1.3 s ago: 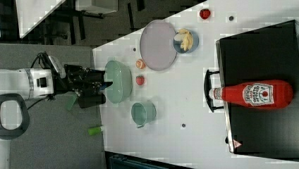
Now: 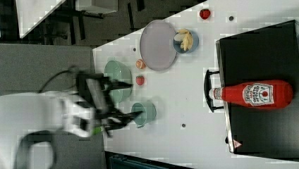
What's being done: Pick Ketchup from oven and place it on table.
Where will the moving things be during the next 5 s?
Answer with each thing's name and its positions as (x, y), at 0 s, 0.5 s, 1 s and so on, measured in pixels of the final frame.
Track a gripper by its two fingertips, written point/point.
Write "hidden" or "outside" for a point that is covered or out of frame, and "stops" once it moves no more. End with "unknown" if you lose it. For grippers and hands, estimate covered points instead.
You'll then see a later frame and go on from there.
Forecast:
red ketchup bottle: (255, 94) (254, 94) (254, 93) (253, 92) (242, 92) (227, 93) (204, 94) (181, 96) (171, 95) (177, 91) (179, 90)
black robot gripper: (143, 112)/(132, 85) (177, 108)/(169, 85) (212, 104)/(206, 84) (247, 100)/(242, 83) (237, 101)/(232, 85) (222, 102)/(216, 86) (203, 101)/(196, 87) (184, 100)/(175, 88) (175, 98)/(166, 86) (178, 95)/(169, 82) (152, 82)/(139, 69)

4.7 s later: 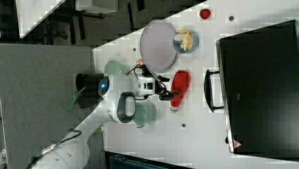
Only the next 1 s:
black robot gripper: (180, 93)/(170, 80) (140, 89)/(129, 73) (114, 105)/(105, 83)

